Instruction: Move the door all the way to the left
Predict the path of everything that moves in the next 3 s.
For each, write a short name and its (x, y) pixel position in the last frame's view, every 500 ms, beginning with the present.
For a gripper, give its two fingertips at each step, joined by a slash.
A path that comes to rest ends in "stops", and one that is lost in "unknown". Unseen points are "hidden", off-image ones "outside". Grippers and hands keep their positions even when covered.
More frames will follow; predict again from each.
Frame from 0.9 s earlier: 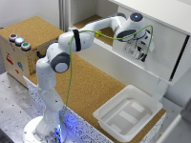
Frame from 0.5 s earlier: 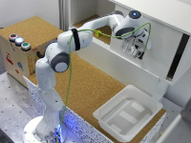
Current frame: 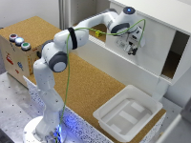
white sliding cabinet door: (138, 38) (132, 35) (128, 33) (123, 31) (117, 28) (110, 25) (106, 23)
gripper: (133, 44)/(130, 43) (127, 41)/(124, 40) (124, 40)/(121, 38) (117, 37)/(115, 35) (111, 34)/(109, 32) (104, 30)/(102, 29) (99, 28)/(97, 26)

